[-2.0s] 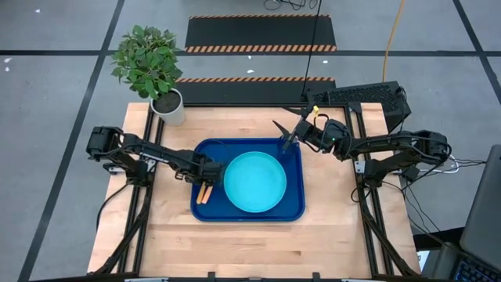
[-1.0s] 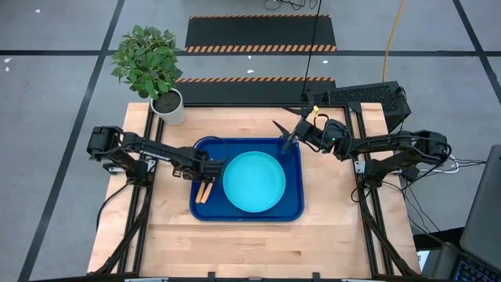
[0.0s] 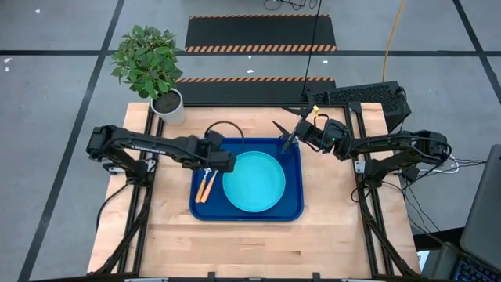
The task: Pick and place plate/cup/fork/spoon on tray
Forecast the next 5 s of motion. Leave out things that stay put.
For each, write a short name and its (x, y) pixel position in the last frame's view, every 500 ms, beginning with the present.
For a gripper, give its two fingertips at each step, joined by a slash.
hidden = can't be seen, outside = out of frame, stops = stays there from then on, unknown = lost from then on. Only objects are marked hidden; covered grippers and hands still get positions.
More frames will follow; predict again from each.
robot's left gripper: (213, 147)/(222, 152) (207, 112)/(218, 116) (195, 122)/(198, 124) (186, 122)/(187, 122) (172, 117)/(173, 117) (171, 117)/(171, 117) (173, 120)/(173, 120) (201, 149)/(201, 149) (217, 176)/(217, 176) (200, 184)/(200, 184) (201, 195)/(201, 195)
robot's right gripper: (273, 119)/(281, 106) (269, 126)/(269, 124) (258, 125)/(258, 125) (237, 128)/(237, 128) (220, 147)/(220, 147) (208, 169)/(208, 169) (217, 179)/(217, 179) (249, 153)/(249, 153) (286, 160)/(286, 160) (304, 163)/(304, 163) (304, 165)/(304, 165)

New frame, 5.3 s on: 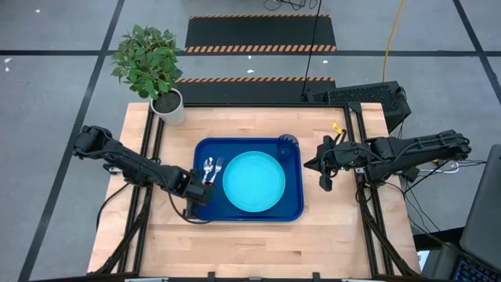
robot's left gripper: (202, 198)/(202, 198) (200, 201)/(200, 201) (201, 199)/(201, 199) (206, 199)/(206, 199) (199, 193)/(199, 193) (206, 187)/(206, 187) (211, 181)/(211, 181) (211, 182)/(211, 182) (213, 187)/(213, 187) (205, 185)/(204, 185) (203, 181)/(203, 181)

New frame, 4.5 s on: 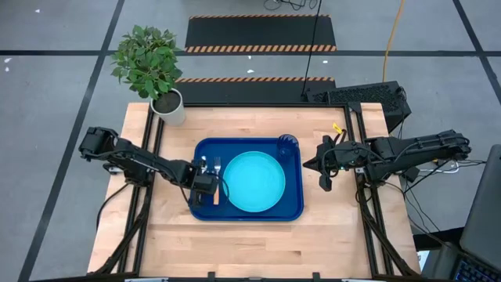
robot's left gripper: (205, 185)/(204, 185) (203, 181)/(203, 181) (200, 178)/(200, 179) (195, 180)/(195, 180) (196, 183)/(196, 183) (197, 177)/(197, 177) (199, 176)/(199, 177) (197, 171)/(197, 171) (197, 165)/(197, 165) (201, 164)/(201, 164) (205, 165)/(205, 165)

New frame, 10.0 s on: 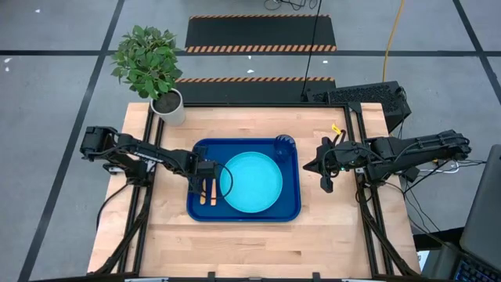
robot's left gripper: (204, 170)/(204, 171) (205, 168)/(204, 172) (204, 167)/(204, 170) (204, 164)/(204, 168) (205, 161)/(204, 164) (205, 157)/(204, 161) (204, 156)/(204, 160) (211, 156)/(210, 160) (212, 152)/(212, 155) (203, 154)/(203, 154) (195, 152)/(195, 152)
robot's right gripper: (303, 167)/(303, 167) (303, 167)/(303, 167) (303, 167)/(303, 167) (303, 167)/(303, 167) (303, 167)/(303, 167) (303, 167)/(303, 167) (303, 167)/(303, 167) (304, 167)/(304, 167) (307, 159)/(307, 159) (319, 150)/(319, 150) (320, 153)/(320, 153)

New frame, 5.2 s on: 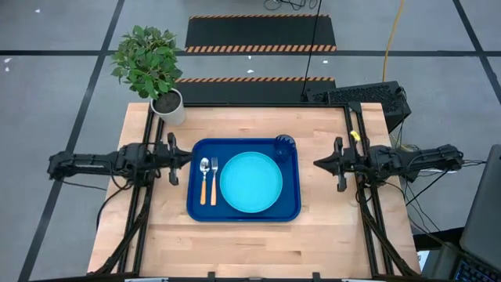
robot's left gripper: (198, 155)/(198, 155) (201, 156)/(201, 156) (201, 157)/(201, 157) (197, 158)/(197, 158) (198, 155)/(198, 155) (198, 162)/(198, 162) (198, 166)/(198, 166) stops

